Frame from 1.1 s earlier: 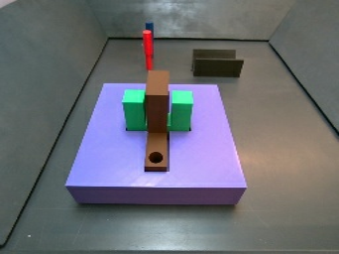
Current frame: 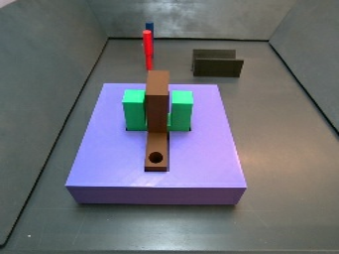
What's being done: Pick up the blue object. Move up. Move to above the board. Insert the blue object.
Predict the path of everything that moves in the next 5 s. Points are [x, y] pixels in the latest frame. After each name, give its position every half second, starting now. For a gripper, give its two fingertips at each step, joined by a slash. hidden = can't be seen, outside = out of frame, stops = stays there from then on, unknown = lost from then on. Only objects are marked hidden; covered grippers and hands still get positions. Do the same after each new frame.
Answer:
blue hexagonal peg: [150, 39] [150, 39] [150, 39] [150, 39] [150, 39] [150, 39] [151, 39] [152, 38] [154, 37] [157, 38] hidden
gripper: outside [173, 18]/[141, 15] [173, 18]/[142, 16] [172, 20]/[141, 17] [167, 28]/[137, 25] [166, 33]/[137, 29] [158, 33]/[145, 31] [158, 32]/[145, 31] [160, 31]/[147, 30] [165, 27]/[151, 26] outside

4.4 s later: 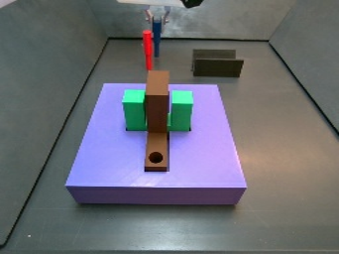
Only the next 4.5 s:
blue hexagonal peg: [157, 38] hidden hidden hidden hidden [156, 2] [155, 27] [156, 83] [154, 112] [157, 129]
gripper: [164, 31]/[150, 30] outside outside outside outside outside outside [175, 73]/[139, 70] [170, 103]/[135, 100] [172, 126]/[141, 123]

